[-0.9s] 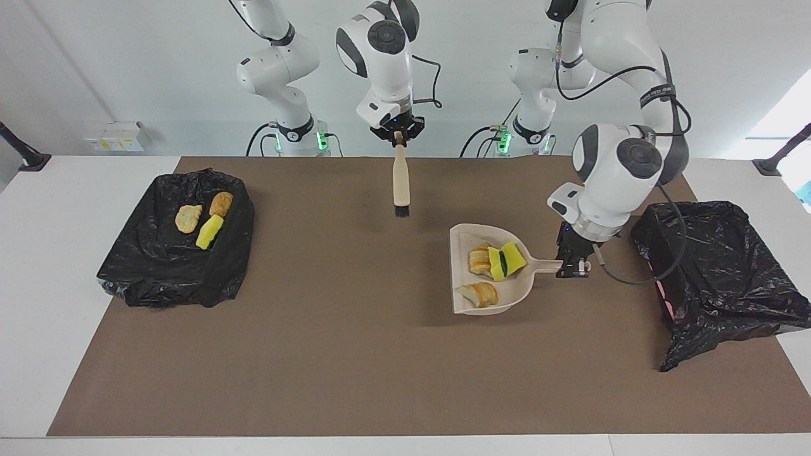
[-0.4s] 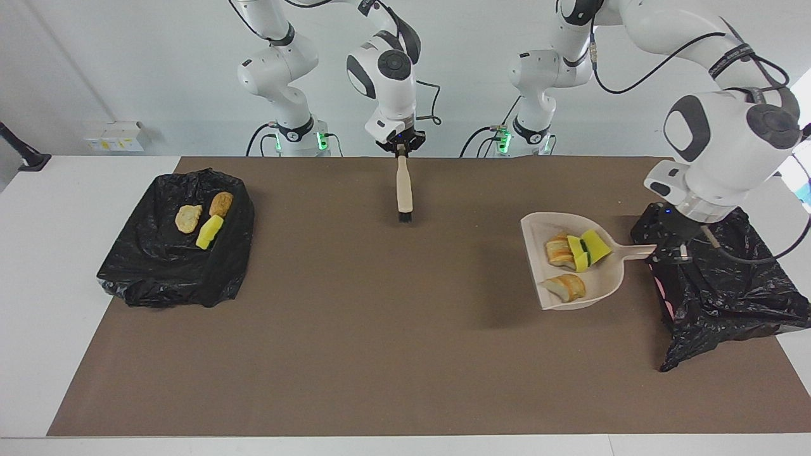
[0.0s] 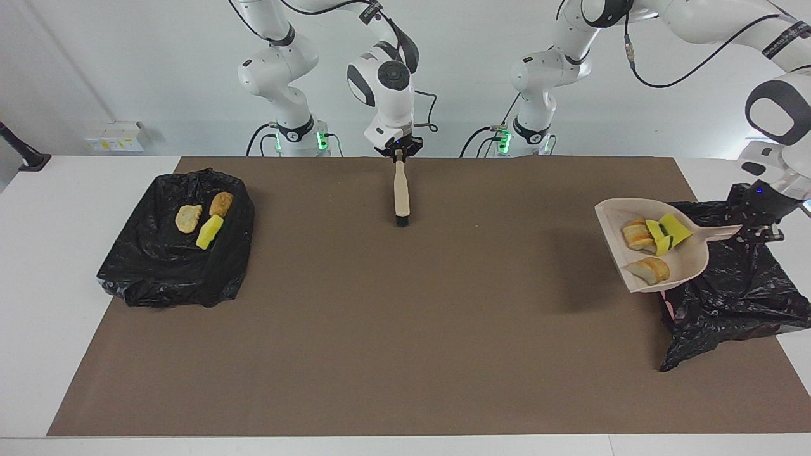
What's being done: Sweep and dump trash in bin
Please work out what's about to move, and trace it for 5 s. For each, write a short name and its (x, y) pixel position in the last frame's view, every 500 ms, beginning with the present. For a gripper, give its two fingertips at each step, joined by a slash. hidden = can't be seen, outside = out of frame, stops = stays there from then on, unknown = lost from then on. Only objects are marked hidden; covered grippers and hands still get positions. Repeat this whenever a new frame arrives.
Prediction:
beige dustpan: (656, 243) (724, 237) (757, 241) (780, 239) (789, 236) (757, 235) (662, 235) (575, 251) (497, 259) (435, 258) (403, 268)
bread chunk: (637, 234) (704, 228) (726, 234) (689, 241) stops
golden croissant: (648, 270) (723, 262) (747, 268) (724, 294) (716, 301) stops
yellow and green sponge: (659, 236) (725, 228) (749, 234) (738, 245) (742, 255) stops
yellow sponge piece: (675, 229) (743, 222) (767, 227) (752, 232) (735, 237) (711, 236) stops
robot's left gripper: (729, 229)/(736, 241) (803, 205)/outside outside outside outside outside (750, 200)/(757, 212) (641, 214)/(648, 225) (536, 206)/(547, 213) (450, 196)/(461, 200) (409, 215)/(420, 218)
robot's right gripper: (396, 161)/(404, 161) (395, 162)/(413, 161) (384, 171)/(416, 170) (335, 183)/(370, 187) (266, 176)/(305, 180) (223, 158)/(264, 165) (183, 148)/(227, 152) stops

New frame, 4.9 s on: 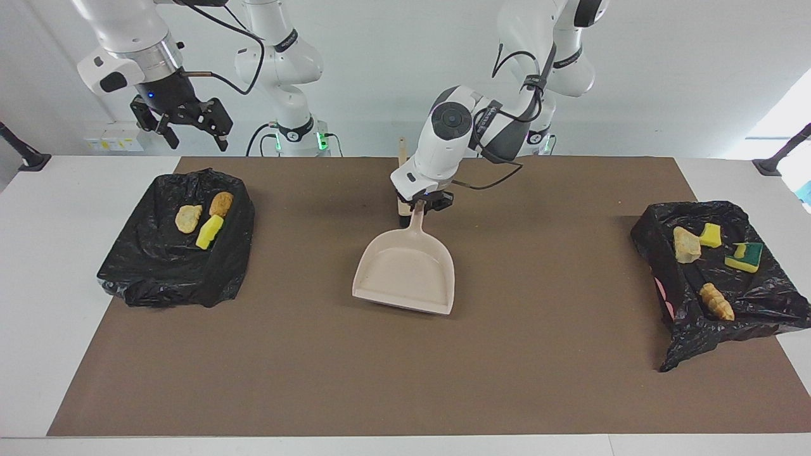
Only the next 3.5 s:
robot's left gripper: (413, 209)/(424, 212) (394, 222)/(412, 225) (430, 235)/(466, 238) (513, 247)/(553, 251) (600, 220)/(642, 223) (618, 174)/(661, 176) (616, 163)/(658, 163) (616, 162)/(658, 164)

